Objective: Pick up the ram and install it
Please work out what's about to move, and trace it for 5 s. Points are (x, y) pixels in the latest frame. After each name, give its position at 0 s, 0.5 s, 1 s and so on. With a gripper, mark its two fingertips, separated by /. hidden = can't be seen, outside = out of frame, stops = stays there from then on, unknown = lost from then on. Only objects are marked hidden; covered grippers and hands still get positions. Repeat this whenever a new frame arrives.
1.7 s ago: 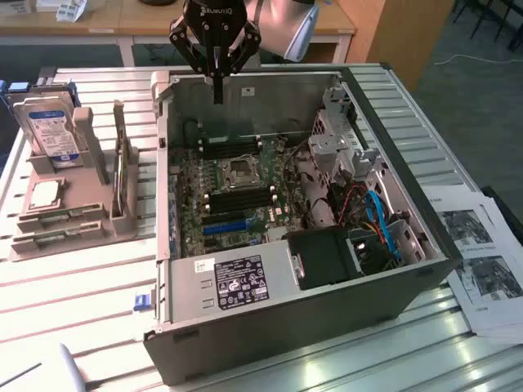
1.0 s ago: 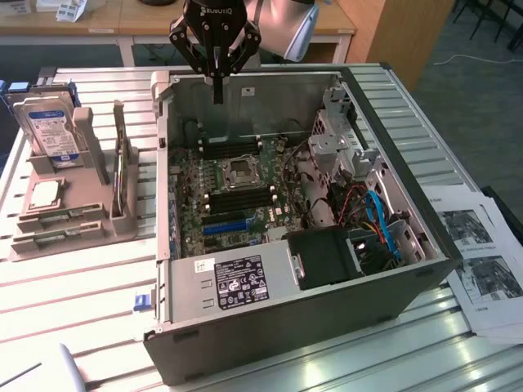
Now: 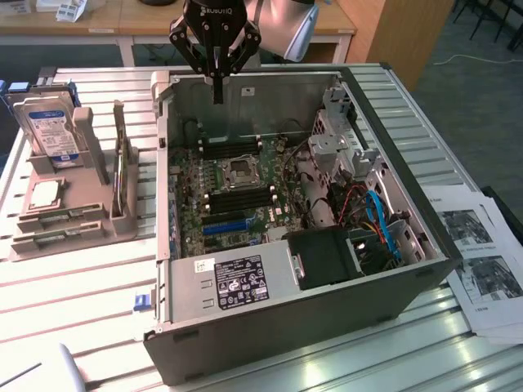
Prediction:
black Robotiq gripper: (216, 103)/(221, 103) (210, 103)/(215, 103) (203, 105)/(208, 105) (194, 105)/(199, 105) (186, 106)/(191, 106) (178, 107)/(183, 107) (169, 108)/(174, 108) (159, 109)/(164, 109) (148, 110)/(154, 110) (138, 112)/(143, 112) (127, 113)/(133, 113)

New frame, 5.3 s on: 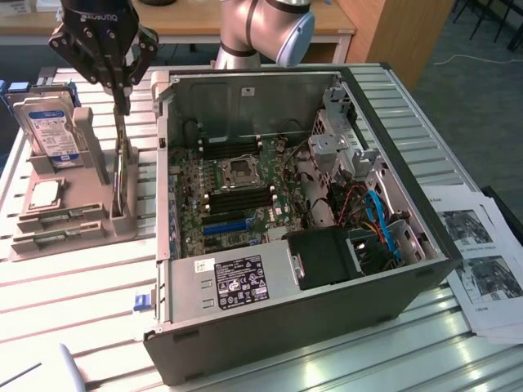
black Robotiq gripper: (121, 114)/(127, 114) (107, 116)/(113, 116) (94, 118)/(100, 118) (78, 119)/(83, 119) (65, 121)/(71, 121) (53, 122)/(59, 122) (41, 122)/(47, 122) (27, 123)/(33, 123) (19, 124)/(25, 124) (16, 124)/(21, 124) (13, 124)/(19, 124)

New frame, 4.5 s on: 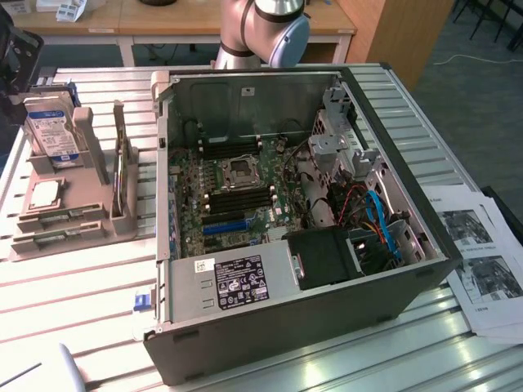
black Robotiq gripper: (16, 124)/(21, 124) (13, 124)/(19, 124) (10, 123)/(16, 123) (7, 122)/(13, 122) (11, 115)/(17, 115) (14, 109)/(20, 109) (17, 103)/(23, 102) (18, 101)/(24, 100) stops

